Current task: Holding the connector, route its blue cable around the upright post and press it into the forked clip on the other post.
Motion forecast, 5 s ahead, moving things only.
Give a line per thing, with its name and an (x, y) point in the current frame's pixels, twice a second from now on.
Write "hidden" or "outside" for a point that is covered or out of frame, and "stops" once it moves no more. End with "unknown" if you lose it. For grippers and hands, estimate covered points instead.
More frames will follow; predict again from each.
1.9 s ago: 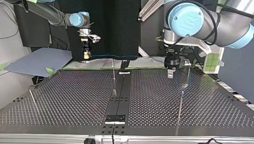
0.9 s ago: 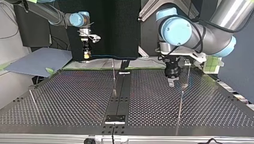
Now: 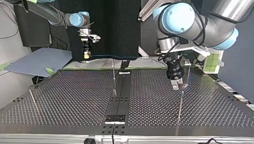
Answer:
thin blue cable: (155, 60) (155, 61) (155, 61) (155, 61) (154, 62) (153, 63) (153, 64) (151, 66) (150, 67) (149, 67) (148, 68)
robot's left gripper: (178, 86) (177, 88) (178, 88) (177, 87) (174, 90) (172, 95) (176, 99) (172, 101) (167, 99) (170, 101) (164, 101)

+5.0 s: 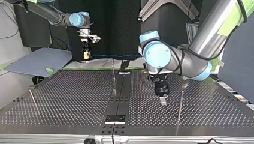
thin blue cable: (148, 68) (147, 70) (146, 72) (146, 73) (146, 74) (146, 74) (146, 73) stops
robot's left gripper: (164, 101) (162, 103) (161, 107) (166, 110) (164, 109) (163, 107) (158, 104) (158, 102) (156, 99) (154, 96) (154, 93)

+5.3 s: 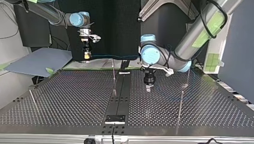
thin blue cable: (146, 72) (147, 74) (148, 76) (149, 76) (151, 75) (152, 74) (154, 73) (155, 70) (156, 66) (157, 63) (156, 63)
robot's left gripper: (150, 88) (146, 83) (141, 81) (141, 79) (142, 74) (142, 72) (142, 67) (142, 65) (138, 61) (133, 60) (127, 60)

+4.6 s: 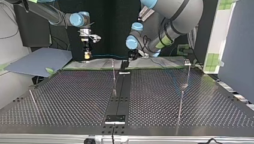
robot's left gripper: (131, 60) (126, 61) (127, 62) (126, 61) (124, 61) (120, 61) (118, 61) (120, 60) stops

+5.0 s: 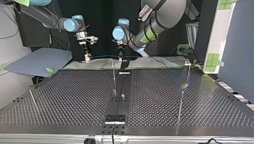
small orange cable connector: (90, 58) (88, 57) (90, 55) (89, 56) (88, 57) (88, 58) (87, 59) (87, 59) (86, 60) (86, 62) (85, 63)
robot's left gripper: (120, 61) (121, 59) (121, 59) (120, 60) (119, 62) (119, 62) (119, 63) (120, 63) (121, 66) (120, 68) (120, 69)
robot's right gripper: (89, 59) (88, 57) (89, 55) (88, 56) (87, 57) (87, 58) (86, 59) (86, 59) (85, 60) (84, 62) (84, 65)

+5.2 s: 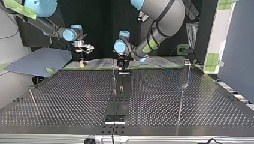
robot's left gripper: (120, 69) (121, 69) (121, 68) (121, 64) (120, 63) (117, 59) (118, 55) (118, 55) (119, 56) (115, 54) (114, 54)

